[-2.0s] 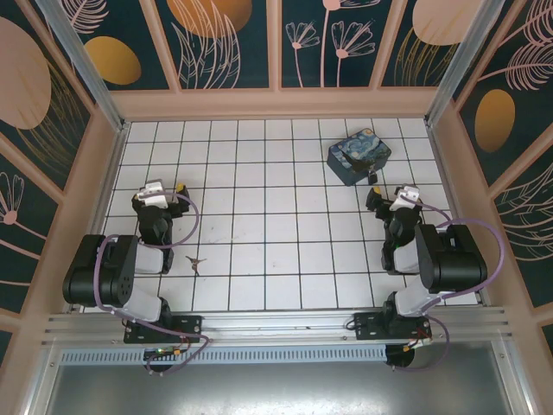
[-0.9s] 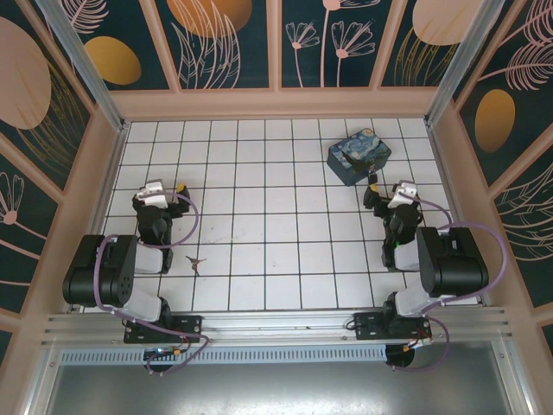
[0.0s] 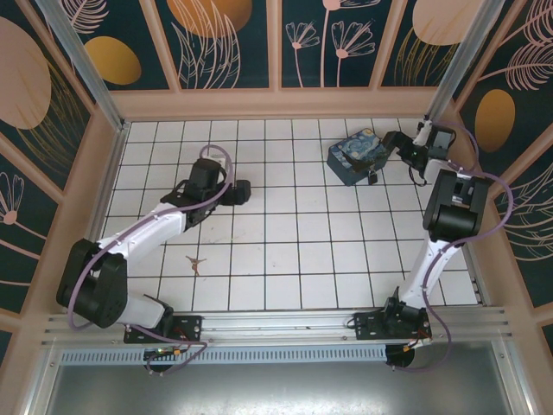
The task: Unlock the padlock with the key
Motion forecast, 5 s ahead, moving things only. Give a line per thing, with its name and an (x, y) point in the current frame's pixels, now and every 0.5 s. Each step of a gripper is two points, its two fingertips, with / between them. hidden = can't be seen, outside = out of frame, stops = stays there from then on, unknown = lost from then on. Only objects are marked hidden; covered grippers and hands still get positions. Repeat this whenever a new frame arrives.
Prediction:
blue Starry Night tin box: (359, 156) (347, 159) (319, 172) (294, 187) (287, 191) (282, 192) stops
small black padlock: (372, 177) (364, 177) (334, 191) (302, 211) (290, 216) (283, 217) stops
small keys on a ring: (195, 264) (195, 264) (195, 264) (195, 264) (195, 264) (195, 264) (195, 264) (195, 264) (195, 264) (197, 262) (206, 254)
robot's left gripper: (216, 185)/(244, 185) (239, 195)/(265, 197) (254, 183)/(278, 181) (260, 191)/(284, 184) (251, 181)/(272, 171) (252, 180)/(272, 169) (206, 196)/(230, 184) (183, 260)/(198, 248) (184, 264)/(192, 256) (188, 259)/(192, 256) (202, 244)/(202, 244)
robot's right gripper: (386, 139)/(403, 151) (367, 134)/(382, 140) (320, 159)/(335, 158) (308, 180)/(323, 181) (299, 187)/(311, 191) (299, 187)/(313, 191) (304, 183)/(320, 185) (295, 185)/(311, 185) (291, 187)/(306, 187) (286, 190)/(301, 189) (271, 198)/(286, 195)

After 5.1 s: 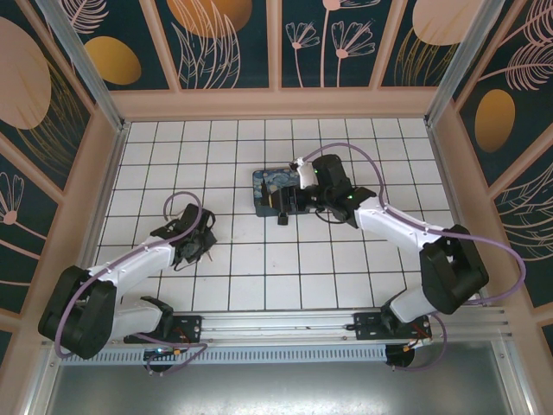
small keys on a ring: (207, 252) (224, 232) (230, 233) hidden hidden hidden (239, 236) (239, 236) hidden (244, 239) (244, 239)
robot's left gripper: (204, 241)/(204, 241) (219, 217)/(219, 217) (225, 206)/(232, 202) (225, 226)/(237, 222) (227, 232)/(240, 227) (238, 234)/(251, 231) (240, 211)/(250, 212) (245, 224)/(252, 226) (242, 233)/(251, 237) (248, 236)/(251, 237) (250, 236)/(250, 236)
robot's right gripper: (270, 200)/(285, 196) (246, 213)/(255, 210) (253, 205)/(261, 207) (269, 198)/(278, 200) (269, 199)/(278, 201) (270, 199)/(278, 201) (277, 196)/(285, 198) (298, 186)/(306, 190) stops

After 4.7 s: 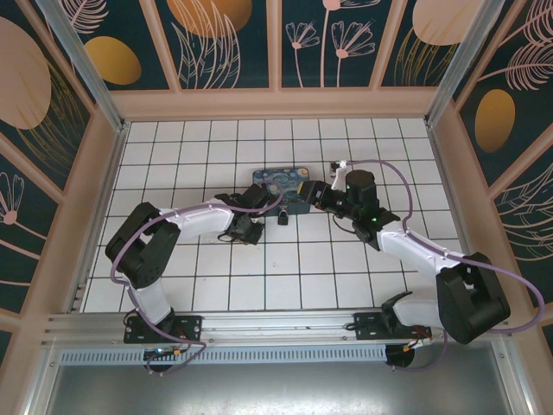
small keys on a ring: (244, 239) (244, 239) (245, 227) (254, 214) (262, 201) (269, 191) (269, 192) (269, 196) (271, 201) (274, 206) (277, 212)
robot's left gripper: (249, 236)/(250, 236) (250, 233)/(250, 233) (247, 220)/(247, 220) (260, 185)/(260, 185) (266, 181)/(266, 181) (267, 181)/(267, 181) (268, 182)/(268, 182) (265, 187)/(269, 184) (263, 184)/(272, 184) (270, 199)/(275, 200) (275, 203)/(277, 203)
robot's right gripper: (299, 187)/(307, 190) (295, 192)/(303, 195) (288, 200)/(296, 201) (273, 206)/(277, 208) (274, 191)/(274, 194) (273, 190)/(272, 193) (272, 191)/(272, 193) (272, 194)/(272, 194) (273, 201)/(273, 201) (280, 212)/(281, 212) (281, 212)/(281, 212)

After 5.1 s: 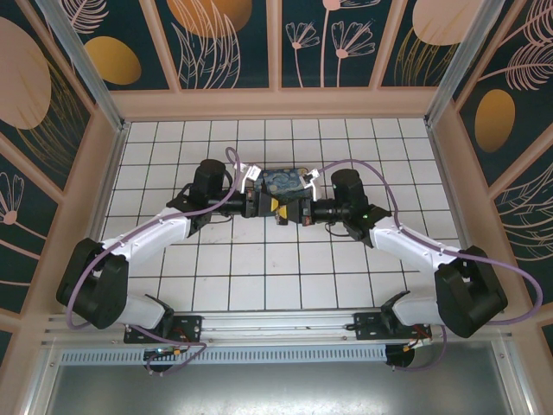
small keys on a ring: (277, 213) (277, 212) (276, 208) (276, 200) (274, 197) (272, 195) (270, 193) (269, 192) (268, 192) (297, 195) (327, 198)
robot's left gripper: (276, 203)/(278, 203) (277, 203)/(277, 203) (275, 199)/(275, 199) (272, 187)/(272, 187) (271, 185)/(271, 185) (268, 184)/(268, 184) (267, 183)/(267, 183) (266, 181)/(266, 181) (267, 185)/(268, 183) (255, 185)/(268, 182) (270, 224)/(290, 225)
robot's right gripper: (281, 211)/(281, 211) (281, 212)/(281, 212) (286, 200)/(292, 201) (278, 194)/(280, 195) (275, 194)/(277, 195) (274, 192)/(274, 193) (272, 191)/(272, 192) (271, 189)/(271, 190) (271, 190)/(271, 190) (297, 197)/(297, 197) (332, 199)/(332, 199)

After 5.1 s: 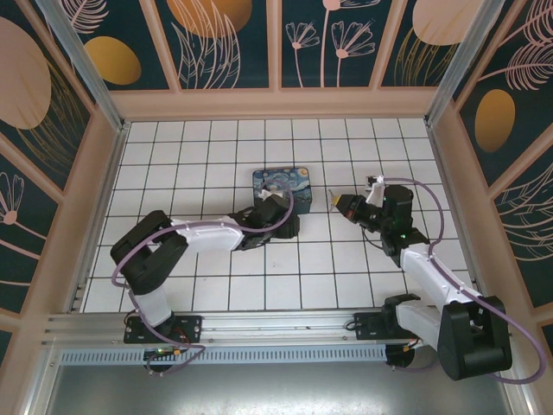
blue Starry Night tin box: (282, 192) (282, 192) (282, 192) (285, 197) (280, 196) (274, 197) (275, 196) (281, 199) (287, 200) stops
small black padlock: hidden hidden hidden hidden hidden hidden (272, 207) (280, 197) (285, 193) stops
small keys on a ring: (333, 199) (332, 198) (332, 198) (332, 194) (333, 187) (330, 187) (306, 210) (297, 222) (296, 216) (298, 212) (297, 208)
robot's left gripper: (272, 221)/(293, 222) (274, 218)/(290, 219) (279, 220)/(287, 221) (279, 219)/(286, 220) (278, 208)/(284, 209) (260, 221)/(263, 221) (268, 218)/(269, 217) (280, 201)/(280, 201) (285, 193)/(285, 193) (285, 198)/(285, 198) (286, 198)/(286, 198)
robot's right gripper: (335, 199)/(335, 200) (335, 198)/(335, 198) (334, 198)/(334, 198) (333, 195)/(334, 195) (336, 188)/(336, 188) (333, 189)/(333, 189) (309, 206)/(309, 206) (301, 226)/(301, 226) (298, 216)/(298, 216) (301, 214)/(301, 214) (300, 209)/(300, 209)

